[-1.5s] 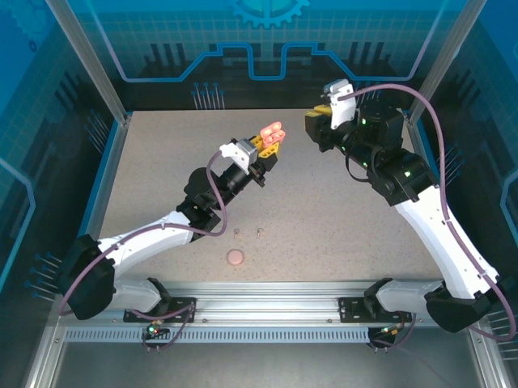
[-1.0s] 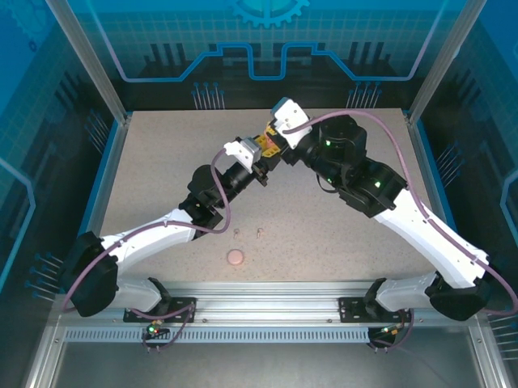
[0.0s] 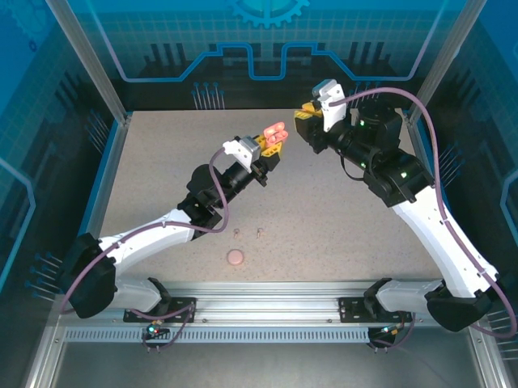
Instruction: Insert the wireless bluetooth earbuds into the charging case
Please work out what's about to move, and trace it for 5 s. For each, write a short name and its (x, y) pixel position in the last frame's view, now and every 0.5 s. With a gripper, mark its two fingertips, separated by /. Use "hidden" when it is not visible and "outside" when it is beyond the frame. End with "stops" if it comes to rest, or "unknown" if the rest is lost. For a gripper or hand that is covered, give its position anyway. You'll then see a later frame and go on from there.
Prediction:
robot's right gripper: (297, 113)/(304, 108) (286, 121)/(292, 116) (283, 121)/(290, 116) (282, 120)/(289, 115) (281, 122)/(287, 117) (278, 127)/(284, 121) (278, 127)/(286, 120) (279, 128)/(289, 120) (281, 129)/(294, 119) stops

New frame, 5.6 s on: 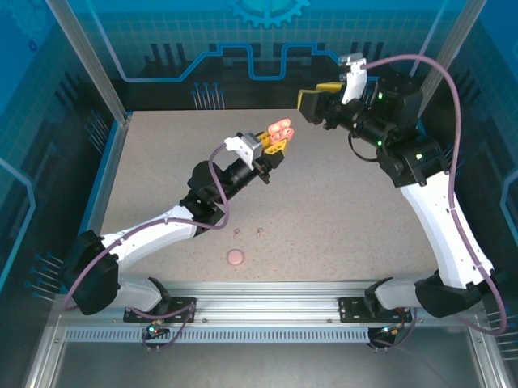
rectangular pink charging case: (280, 132) (289, 141) (295, 146) (300, 151) (304, 157) (313, 168) (315, 172) stops
robot's left gripper: (279, 135)/(284, 140) (289, 146)/(293, 152) (293, 145)/(297, 151) (295, 147)/(299, 152) (301, 157)/(305, 158) (314, 170)/(318, 169) (316, 173)/(321, 170) (308, 178)/(320, 171) (303, 178)/(321, 168) (277, 162)/(299, 156) (243, 135)/(272, 134)
robot's right gripper: (301, 94)/(318, 89) (297, 97)/(309, 97) (290, 121)/(298, 121) (302, 136)/(314, 136) (330, 167)/(344, 172) (331, 177)/(348, 183) (333, 175)/(351, 182) (334, 174)/(353, 182) (334, 173)/(354, 181) (339, 174)/(359, 182) (320, 193)/(341, 200)

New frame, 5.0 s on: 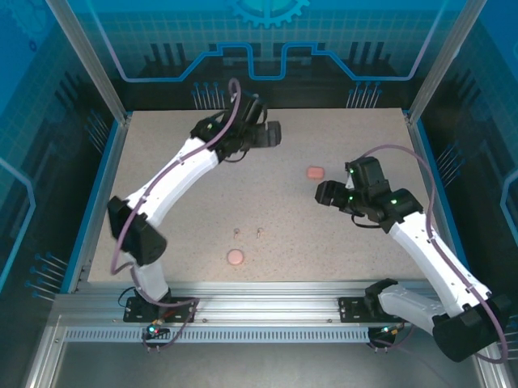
round pink charging case: (235, 257) (235, 257) (235, 257) (235, 257) (235, 257) (235, 257) (259, 245) (291, 224) (292, 201) (290, 191) (288, 185)
robot's left gripper: (244, 134)/(273, 133) (204, 167)/(232, 161) (169, 171)/(189, 152) (170, 173)/(186, 152) (169, 172)/(185, 152) (169, 173)/(185, 152) (171, 172)/(187, 152) (203, 174)/(220, 159) (239, 185)/(256, 175) (260, 184)/(276, 177) (271, 186)/(283, 181)
robot's right gripper: (321, 193)/(341, 200) (284, 219)/(307, 223) (239, 237)/(262, 243) (226, 252)/(248, 257) (227, 254)/(246, 259) (228, 256)/(244, 260) (242, 256)/(255, 259) (292, 220)/(304, 226) (292, 199)/(301, 207) (280, 181)/(289, 189) (282, 178)/(290, 187)

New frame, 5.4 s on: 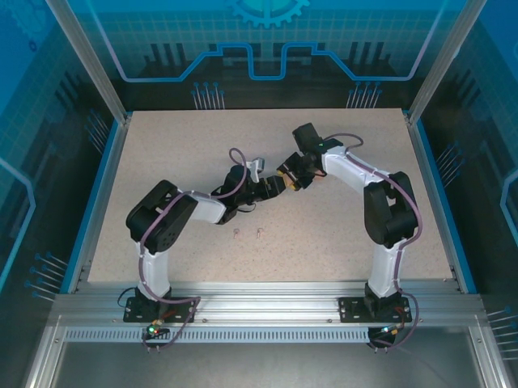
round pink charging case: (286, 180) (285, 180) (284, 180) (283, 179) (282, 180) (276, 177) (278, 176) (277, 173) (277, 169) stops
robot's left gripper: (277, 186)/(286, 183) (280, 181)/(287, 179) (282, 180)/(286, 179) (284, 179)/(287, 178) (278, 180)/(281, 180) (275, 179)/(277, 179) (275, 179)/(277, 179) (275, 176)/(277, 176) (276, 170)/(277, 170) stops
robot's right gripper: (281, 175)/(289, 184) (280, 174)/(288, 183) (280, 173)/(288, 182) (277, 166)/(290, 182) (301, 150)/(315, 163) (292, 174)/(304, 178) (282, 174)/(293, 177) (298, 179)/(308, 183) (290, 171)/(297, 174) (284, 170)/(290, 172) (280, 168)/(283, 169)

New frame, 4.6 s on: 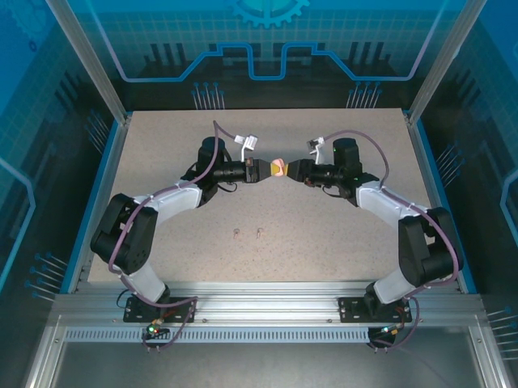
round pink charging case: (278, 167) (275, 165) (277, 165) (287, 161) (287, 164) (273, 165) (269, 166) stops
robot's left gripper: (276, 170)/(278, 169) (274, 168)/(276, 167) (272, 170)/(277, 169) (257, 159)/(270, 161) (260, 162)/(270, 163) (265, 169)/(271, 167) (267, 171)/(270, 169) (267, 171)/(270, 170) (268, 171)/(270, 170) stops
robot's right gripper: (283, 170)/(289, 173) (280, 168)/(281, 168) (282, 170)/(282, 170) (295, 162)/(295, 162) (293, 163)/(294, 162) (280, 163)/(280, 163) (275, 164)/(275, 164) (275, 165)/(275, 164) (275, 164)/(275, 164) (274, 163)/(275, 162) (277, 158)/(286, 153)

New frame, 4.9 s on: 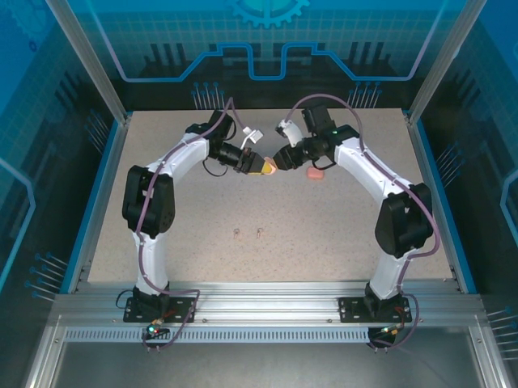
round pink charging case: (269, 166) (261, 172) (242, 157) (220, 141) (209, 129) (206, 128) (206, 129) (206, 129) (206, 129) (208, 129) (211, 130)
robot's left gripper: (268, 172)/(269, 172) (260, 179)/(262, 179) (243, 163)/(247, 165) (223, 143)/(228, 146) (212, 132)/(217, 135) stops
robot's right gripper: (275, 162)/(281, 158) (300, 145)/(312, 143) (293, 194)/(307, 196) (289, 215)/(304, 218) (265, 222)/(280, 223) (261, 230)/(274, 232) (255, 225)/(268, 227) (257, 229)/(267, 230) stops

